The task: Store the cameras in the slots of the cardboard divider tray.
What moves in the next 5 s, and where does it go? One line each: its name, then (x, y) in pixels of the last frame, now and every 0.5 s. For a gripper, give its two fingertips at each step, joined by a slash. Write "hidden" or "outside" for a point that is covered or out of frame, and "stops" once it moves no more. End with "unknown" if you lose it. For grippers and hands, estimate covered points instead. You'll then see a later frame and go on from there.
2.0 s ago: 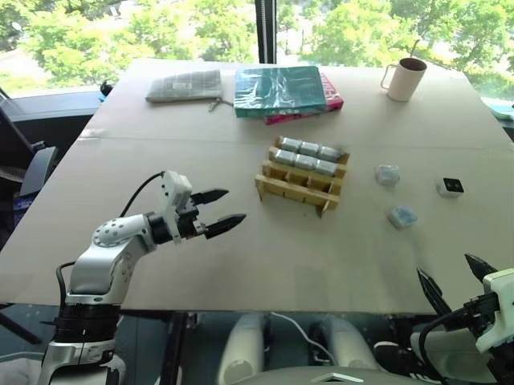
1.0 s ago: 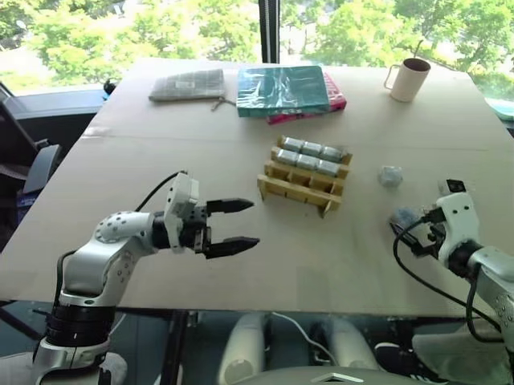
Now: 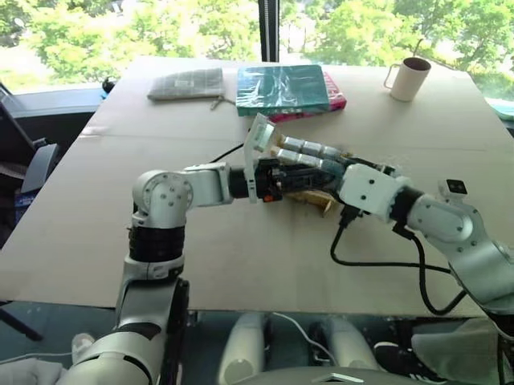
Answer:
small camera in bluish wrap: (334, 172) (329, 169) (324, 166) (320, 164) (300, 161) (286, 161) (283, 161) (283, 165) (282, 169) (282, 172) (281, 173)
left gripper: (324, 169)/(335, 178) (324, 166)/(333, 174) (324, 164)/(332, 170) (324, 159)/(332, 164) (303, 154)/(310, 163) (289, 154)/(294, 171) (288, 155)/(291, 171) (288, 159)/(291, 177) (288, 162)/(291, 180) (283, 165)/(287, 188) (270, 169)/(278, 197)
right gripper: (320, 184)/(339, 158) (315, 182)/(335, 155) (311, 180)/(330, 153) (304, 180)/(323, 144) (325, 192)/(357, 153) (346, 208)/(382, 170) (357, 213)/(395, 177) (358, 214)/(397, 178) (354, 215)/(392, 180) (360, 205)/(397, 177) (371, 189)/(407, 171)

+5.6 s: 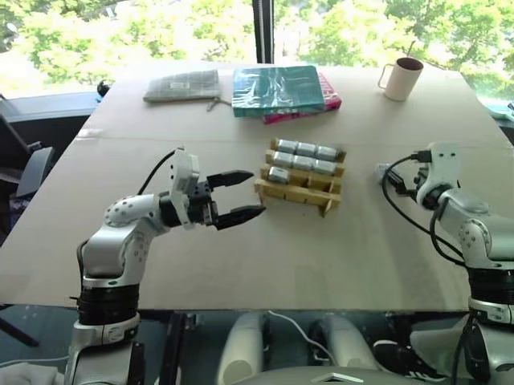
small black-faced camera: hidden (451, 188) (451, 188) (451, 185) (353, 180) (335, 167) (328, 160) (312, 164) (305, 178) stops
left gripper: (255, 174)/(266, 208) (267, 172)/(291, 198) (286, 191)/(300, 227) (295, 180)/(308, 217) (319, 172)/(335, 187) (322, 165)/(333, 173) (320, 157)/(327, 161) (308, 154)/(312, 167) (308, 162)/(307, 182) (294, 120)/(298, 146) (285, 169)/(296, 194)
right gripper: (384, 169)/(418, 164) (423, 179)/(458, 174) (432, 182)/(467, 178) (439, 186)/(463, 180) (342, 192)/(359, 168) (329, 187)/(350, 151) (326, 190)/(352, 144) (347, 201)/(382, 165) (365, 212)/(404, 177) (377, 194)/(413, 175) (381, 176)/(409, 164)

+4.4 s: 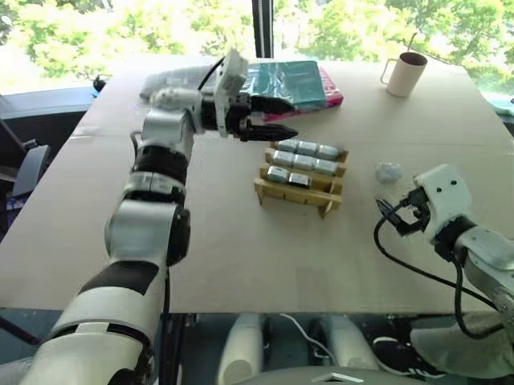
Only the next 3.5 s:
small camera in silvery wrap: (389, 172) (392, 174) (394, 172) (348, 168) (333, 168) (331, 164) (330, 176) (329, 184)
left gripper: (296, 107)/(299, 133) (286, 169)/(295, 196) (282, 167)/(299, 188) (327, 162)/(340, 170) (333, 159)/(343, 163) (335, 156)/(341, 164) (334, 167)/(337, 181) (337, 173)/(337, 192)
right gripper: (376, 198)/(414, 177) (381, 176)/(410, 164) (384, 175)/(404, 164) (336, 182)/(352, 154) (320, 187)/(341, 150) (343, 203)/(374, 160) (370, 222)/(405, 184) (385, 233)/(423, 201)

